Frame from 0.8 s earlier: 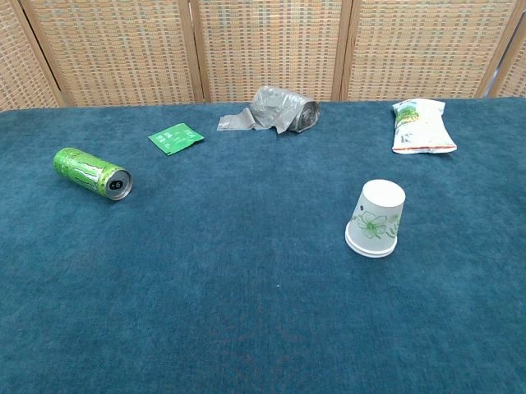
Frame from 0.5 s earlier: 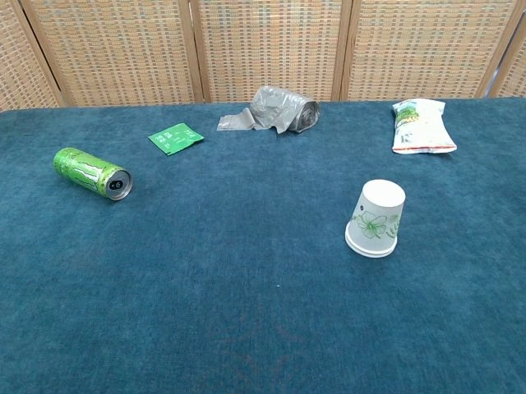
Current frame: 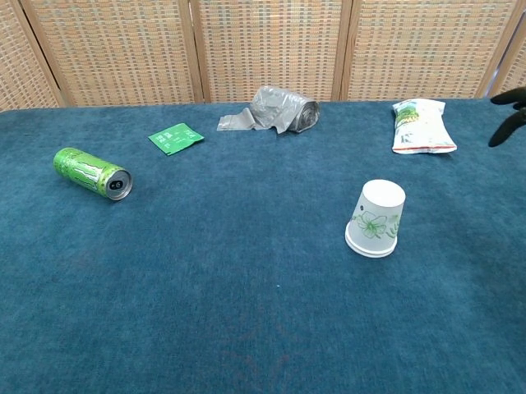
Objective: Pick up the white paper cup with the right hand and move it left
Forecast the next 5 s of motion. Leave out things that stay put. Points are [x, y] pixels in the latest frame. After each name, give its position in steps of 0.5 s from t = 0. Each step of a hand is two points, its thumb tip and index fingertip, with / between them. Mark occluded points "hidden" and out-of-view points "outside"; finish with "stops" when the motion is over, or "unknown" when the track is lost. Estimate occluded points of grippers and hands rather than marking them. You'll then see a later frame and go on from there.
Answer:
white paper cup with green flower: [376, 217] [376, 217] [376, 217] [376, 217] [376, 217] [375, 216] [375, 215] [377, 211] [380, 195] [378, 184] [349, 156]
five-fingered robot hand: [524, 207]/[490, 145] [455, 205]/[416, 147] [418, 210]/[385, 158] [397, 216]/[369, 168] [392, 217]/[368, 174] [390, 214]/[370, 179] [390, 212]/[371, 182] [393, 210]/[373, 179] [398, 194]/[376, 161] [396, 181]/[374, 148] [370, 152]/[344, 115]

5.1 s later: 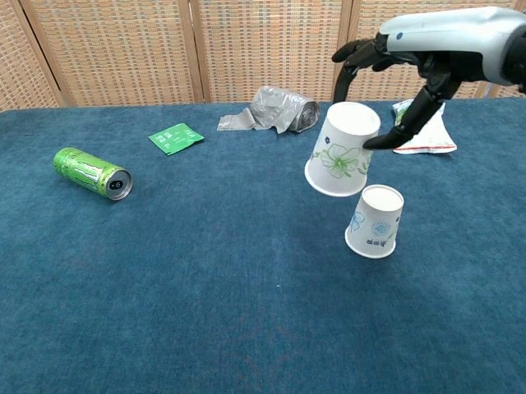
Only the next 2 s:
white paper cup with green flower: [342, 150] [322, 181] [334, 216] [332, 222] [332, 222]
white paper cup with blue flowers: [375, 222] [377, 222] [386, 223] stops
five-fingered robot hand: [363, 145]/[337, 108] [336, 178]/[314, 145] [345, 214]/[323, 182] [359, 209]/[312, 134] [518, 129]/[481, 1]

